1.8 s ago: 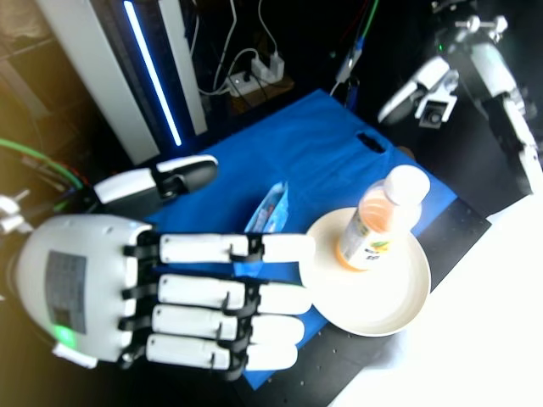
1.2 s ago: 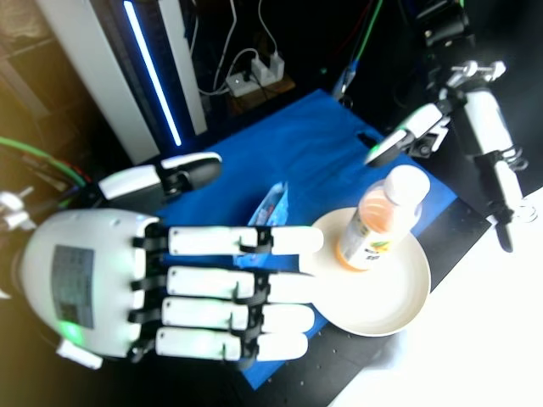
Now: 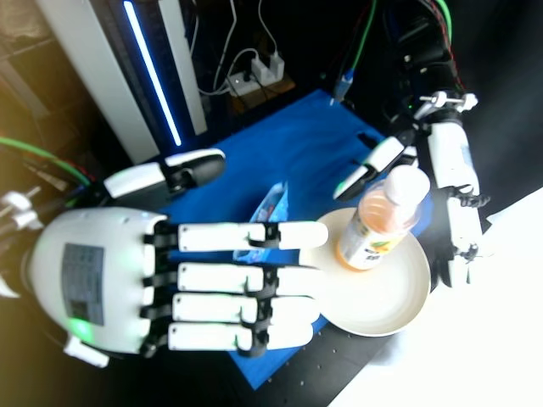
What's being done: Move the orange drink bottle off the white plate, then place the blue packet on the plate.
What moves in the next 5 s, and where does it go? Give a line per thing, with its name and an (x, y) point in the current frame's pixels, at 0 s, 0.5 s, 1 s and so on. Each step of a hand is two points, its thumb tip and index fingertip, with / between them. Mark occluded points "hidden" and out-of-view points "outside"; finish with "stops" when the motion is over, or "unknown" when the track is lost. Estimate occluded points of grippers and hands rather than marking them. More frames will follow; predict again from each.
orange drink bottle: (380, 220) (375, 222) (371, 219) (379, 204) (389, 153) (383, 120) (367, 112) (359, 119) (358, 130) (359, 135) (359, 137)
left robot hand: (223, 161)/(326, 234) (224, 159)/(327, 234) (225, 158)/(328, 229) (226, 157)/(329, 224) (227, 154)/(330, 220) (227, 153)/(330, 219) (227, 153)/(330, 219) (228, 153)/(330, 218) (228, 153)/(330, 218) (228, 153)/(330, 216) (227, 159)/(329, 200)
right robot hand: (336, 198)/(452, 285) (327, 203)/(411, 287) (330, 205)/(383, 262) (337, 194)/(379, 240) (346, 147)/(389, 189) (345, 115)/(382, 155) (337, 105)/(364, 144) (331, 110)/(352, 151) (330, 120)/(352, 161) (330, 120)/(366, 169) (330, 110)/(396, 174)

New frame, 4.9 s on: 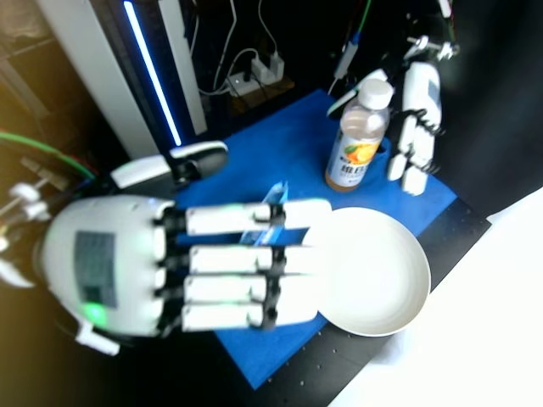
blue packet: (261, 232) (261, 232) (261, 232) (261, 232) (260, 232) (256, 231) (243, 226) (237, 225) (235, 226) stops
white plate: (365, 271) (365, 271) (365, 271) (363, 269) (360, 266) (357, 265) (351, 275) (346, 277) (341, 275) (337, 273) (335, 272)
left robot hand: (227, 153)/(329, 211) (227, 163)/(326, 198) (232, 174)/(319, 211) (235, 185)/(311, 218) (236, 190)/(306, 222) (236, 193)/(301, 224) (234, 191)/(297, 218) (227, 183)/(297, 209) (218, 170)/(300, 199) (210, 158)/(302, 188) (201, 153)/(296, 181)
right robot hand: (328, 114)/(391, 177) (342, 104)/(417, 169) (352, 95)/(444, 153) (354, 90)/(452, 142) (352, 89)/(448, 141) (350, 89)/(445, 140) (348, 90)/(441, 142) (348, 91)/(440, 143) (349, 92)/(440, 143) (350, 93)/(441, 144) (354, 90)/(448, 146)

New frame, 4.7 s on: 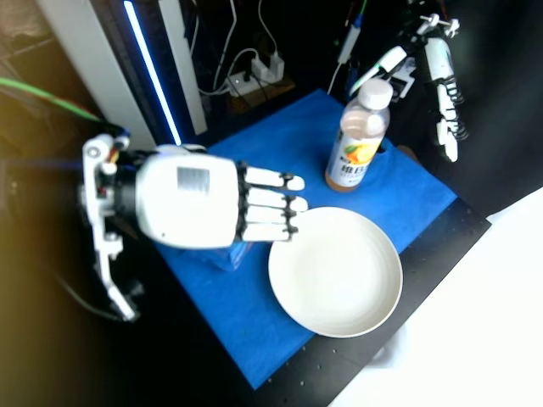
blue packet: (232, 228) (232, 228) (232, 228) (232, 228) (232, 227) (232, 227) (229, 223) (214, 215) (238, 207) (277, 226) (319, 226)
left robot hand: (206, 153)/(303, 184) (198, 152)/(291, 179) (189, 152)/(277, 179) (186, 161)/(267, 190) (197, 178)/(271, 201) (208, 195)/(274, 213) (215, 202)/(268, 213) (202, 195)/(250, 207) (222, 178)/(278, 190) (262, 192)/(319, 207) (315, 198)/(365, 215)
right robot hand: (350, 93)/(441, 144) (356, 89)/(453, 148) (358, 85)/(459, 150) (357, 84)/(458, 149) (358, 81)/(459, 147) (358, 79)/(461, 146) (359, 71)/(464, 141) (366, 67)/(466, 139) (369, 65)/(467, 136) stops

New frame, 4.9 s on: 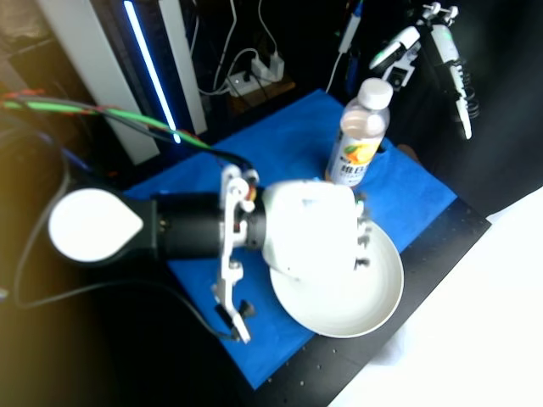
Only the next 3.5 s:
blue packet: (316, 222) (334, 243) (343, 265) (344, 274) stops
left robot hand: (311, 193)/(361, 209) (328, 216)/(379, 237) (333, 231)/(409, 265) (329, 224)/(436, 261) (318, 196)/(436, 233) (302, 161)/(426, 202) (280, 157)/(409, 184) (256, 162)/(387, 176)
right robot hand: (371, 68)/(467, 137) (368, 70)/(464, 140) (364, 70)/(462, 142) (363, 69)/(462, 142) (363, 66)/(465, 137) (364, 62)/(470, 128) (366, 55)/(476, 119) (370, 43)/(486, 103)

